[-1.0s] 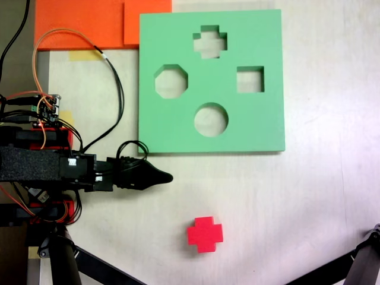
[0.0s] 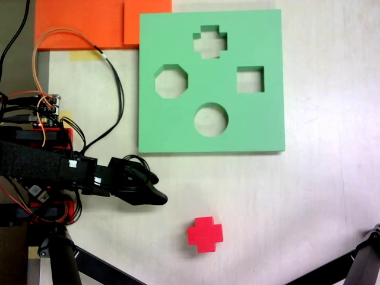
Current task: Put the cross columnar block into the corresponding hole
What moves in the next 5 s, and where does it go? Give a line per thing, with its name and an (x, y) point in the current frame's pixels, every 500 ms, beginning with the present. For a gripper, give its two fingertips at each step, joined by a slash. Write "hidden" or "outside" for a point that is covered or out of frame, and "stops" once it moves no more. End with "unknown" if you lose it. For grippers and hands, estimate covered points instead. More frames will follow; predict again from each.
red cross-shaped block: (205, 234) (205, 234) (205, 234) (205, 234) (206, 233) (205, 218) (204, 199) (197, 149) (192, 81) (204, 54) (206, 47)
black robot gripper: (166, 200)/(158, 180) (156, 222)/(153, 184) (174, 249)/(174, 204) (195, 269)/(199, 216) (206, 264)/(207, 218) (204, 243)/(205, 201) (198, 221)/(200, 181) (187, 169)/(191, 129) (183, 100)/(187, 62) (194, 75)/(197, 38) (196, 67)/(198, 31)

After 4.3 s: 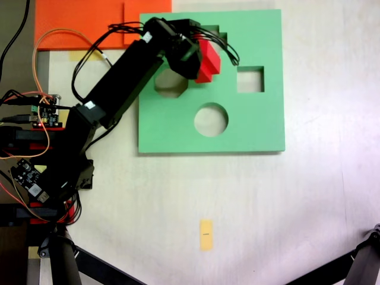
red cross-shaped block: (203, 58) (205, 50) (207, 42) (209, 35) stops
black robot gripper: (194, 78)/(197, 40) (195, 70)/(197, 33) (197, 62)/(198, 26) (199, 56)/(199, 20) (207, 56)/(206, 21) (214, 60)/(212, 23) (210, 79)/(201, 33) (201, 108)/(180, 48) (205, 194)/(191, 173) (172, 175)/(170, 173) (172, 175)/(170, 173)

